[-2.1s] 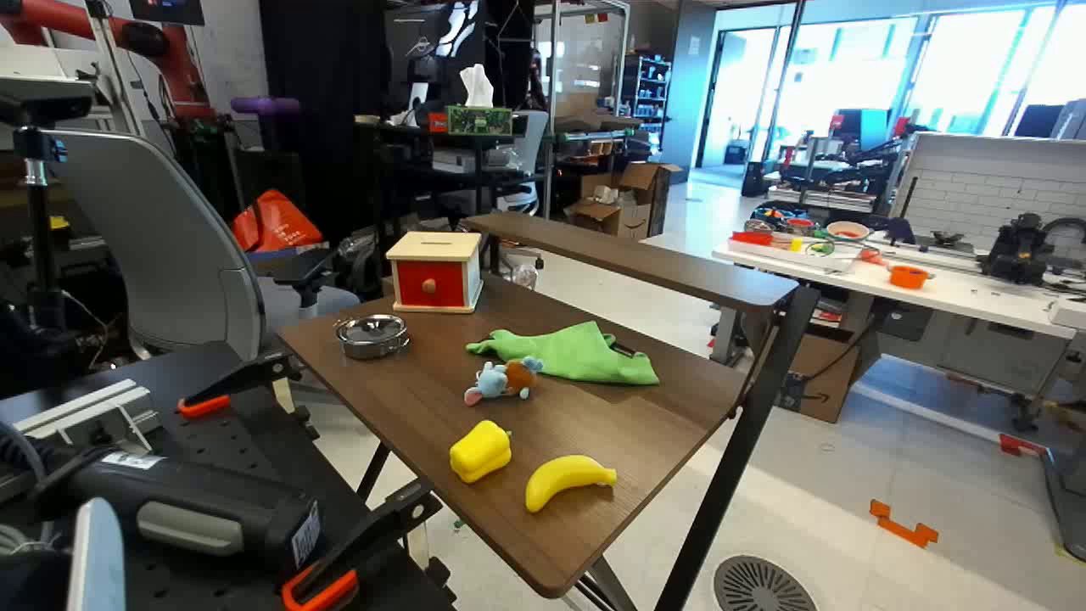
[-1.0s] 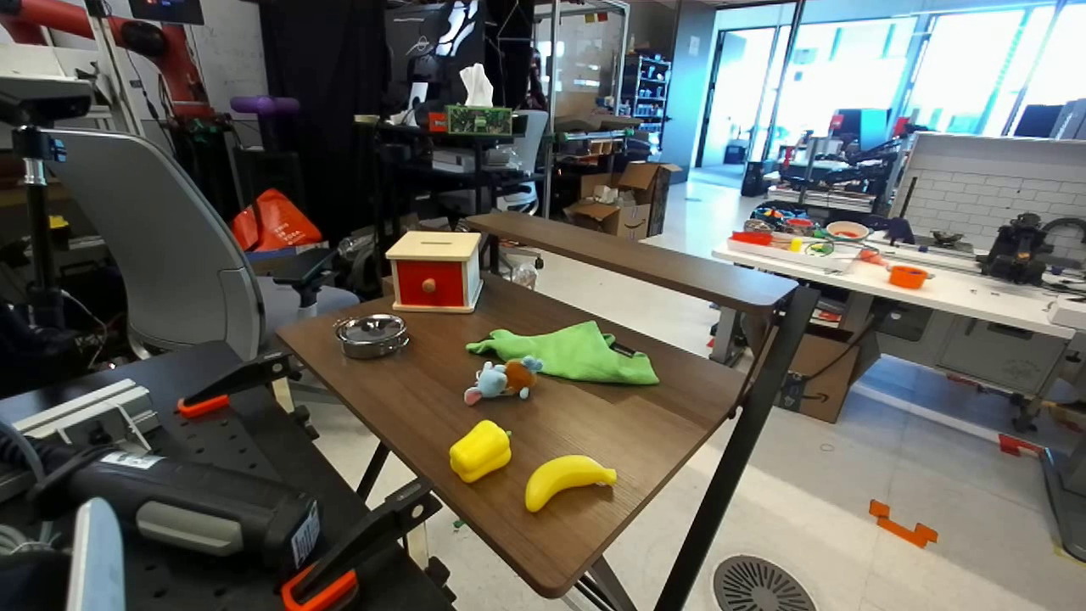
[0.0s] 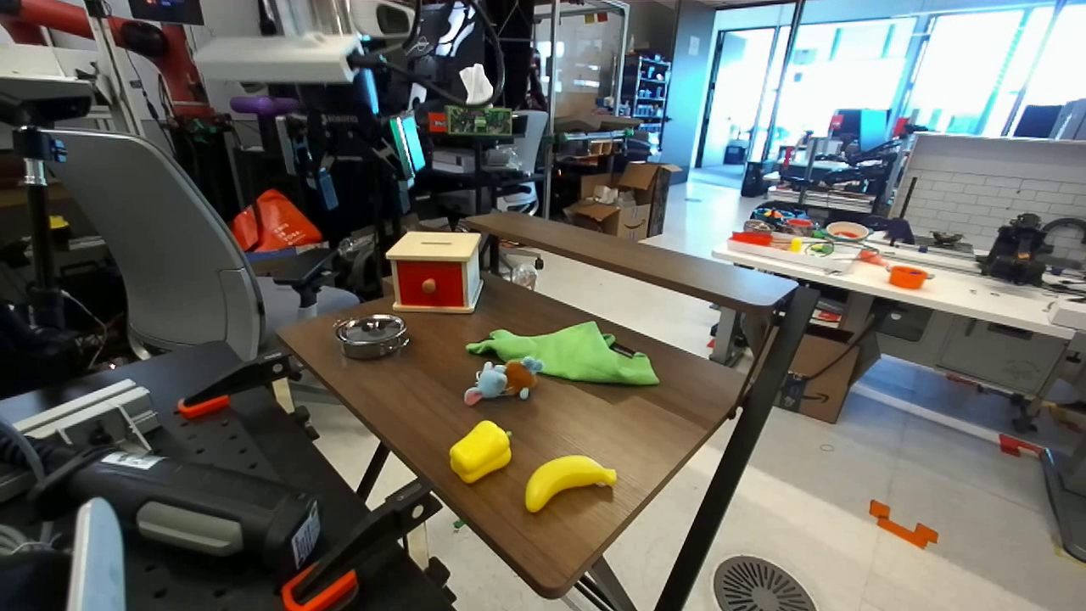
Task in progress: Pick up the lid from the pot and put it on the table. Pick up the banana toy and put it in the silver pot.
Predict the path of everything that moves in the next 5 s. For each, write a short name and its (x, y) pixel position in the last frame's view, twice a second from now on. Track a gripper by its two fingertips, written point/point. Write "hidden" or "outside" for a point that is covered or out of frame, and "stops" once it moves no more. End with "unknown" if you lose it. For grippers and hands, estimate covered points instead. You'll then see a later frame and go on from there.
round silver lid: (370, 328) (370, 328) (370, 328) (370, 328) (371, 327) (379, 322) (401, 307) (438, 286) (454, 309) (456, 325) (452, 327)
gripper: (401, 210)/(335, 206) (377, 279)/(316, 270) (385, 309)/(326, 299) (387, 321)/(330, 313) (384, 325)/(348, 321) (383, 322)/(371, 321) (404, 303)/(392, 302) (449, 281)/(437, 280) (461, 305)/(450, 303) (461, 324)/(450, 322) (455, 324)/(444, 323)

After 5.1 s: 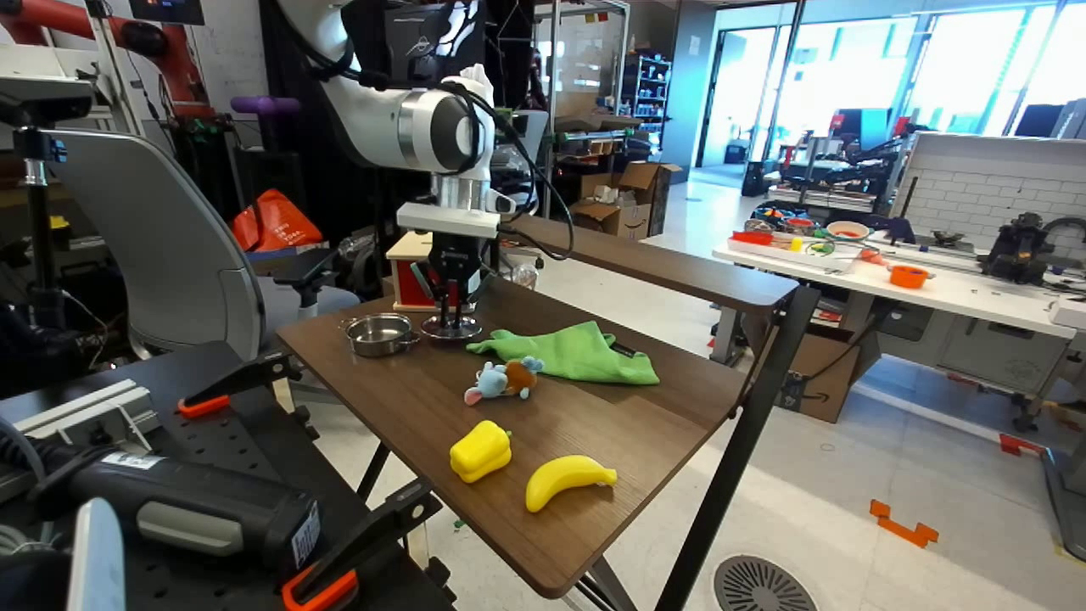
yellow toy banana: (567, 477) (567, 477) (567, 477) (567, 477) (567, 477) (567, 477) (567, 477) (567, 477) (565, 473) (561, 453) (541, 413)
gripper: (456, 324)/(445, 322) (465, 330)/(449, 328) (482, 318)/(439, 312) (492, 289)/(438, 283) (537, 329)/(480, 310) (559, 422)/(516, 369) (556, 464)/(528, 401) (551, 493)/(534, 429) (559, 494)/(542, 450) (563, 474)/(555, 458) (546, 412)/(535, 402)

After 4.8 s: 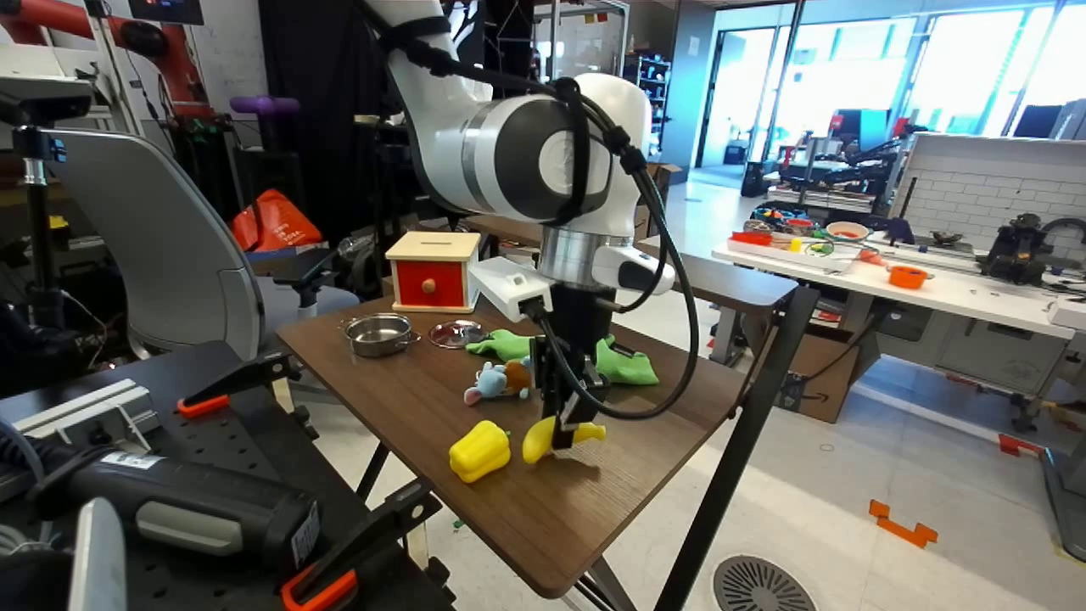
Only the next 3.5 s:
yellow toy banana: (560, 434) (512, 381) (463, 328) (421, 296) (395, 305) (384, 311) (383, 320) (382, 325)
gripper: (558, 449)/(548, 435) (517, 352)/(503, 346) (462, 301)/(445, 300) (426, 301)/(408, 302) (400, 309)/(382, 311) (389, 310)/(371, 312) (390, 321)/(372, 324) (403, 317)/(363, 323)

